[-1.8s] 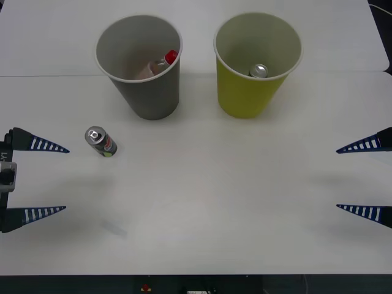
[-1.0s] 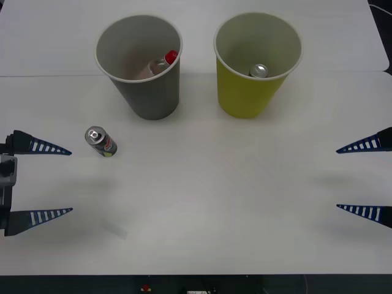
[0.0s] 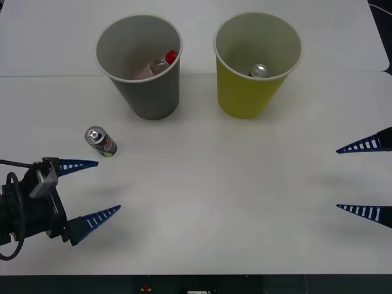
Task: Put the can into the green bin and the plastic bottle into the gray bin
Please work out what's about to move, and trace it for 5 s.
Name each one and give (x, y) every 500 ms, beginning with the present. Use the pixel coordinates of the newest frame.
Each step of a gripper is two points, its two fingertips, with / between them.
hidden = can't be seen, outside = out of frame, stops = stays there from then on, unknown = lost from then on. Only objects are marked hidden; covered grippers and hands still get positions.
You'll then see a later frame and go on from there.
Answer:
black Pepsi can: (101, 142) (101, 142) (101, 142) (101, 142) (101, 142) (101, 142) (101, 142) (100, 140) (97, 138) (94, 137) (91, 136)
robot's left gripper: (116, 206)/(97, 167) (123, 197)/(96, 168) (120, 185)/(89, 170) (113, 167)/(79, 166) (112, 155)/(80, 156) (114, 145)/(83, 147) (118, 139)/(87, 141) (116, 134)/(93, 135) (106, 135)/(104, 135) (112, 132)/(109, 132) (102, 131)/(99, 130)

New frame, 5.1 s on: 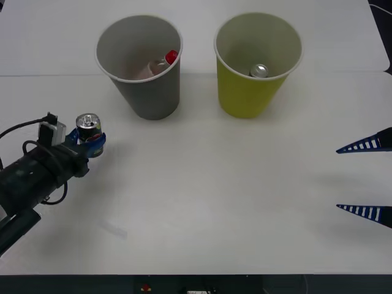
black Pepsi can: (90, 135) (82, 136) (102, 120) (134, 92) (171, 62) (200, 47) (220, 34) (242, 30) (260, 29) (261, 32) hidden
robot's left gripper: (99, 132)/(97, 130) (92, 135)/(89, 133) (104, 125)/(101, 123) (145, 100)/(142, 98) (181, 67)/(178, 65) (207, 47)/(205, 45) (227, 38)/(224, 36) (245, 31)/(243, 28) (266, 28)/(263, 26) (264, 30)/(261, 27) (273, 45)/(247, 19)

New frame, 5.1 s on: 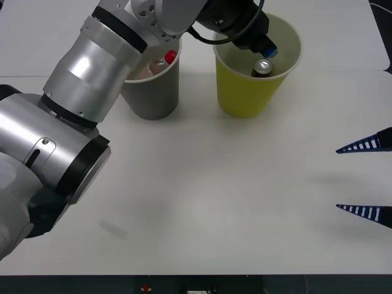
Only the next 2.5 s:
robot's left gripper: (271, 47)/(242, 16) (242, 58)/(216, 21) (198, 89)/(178, 46) (151, 117)/(137, 69) (107, 145)/(97, 96) (82, 178)/(76, 126)

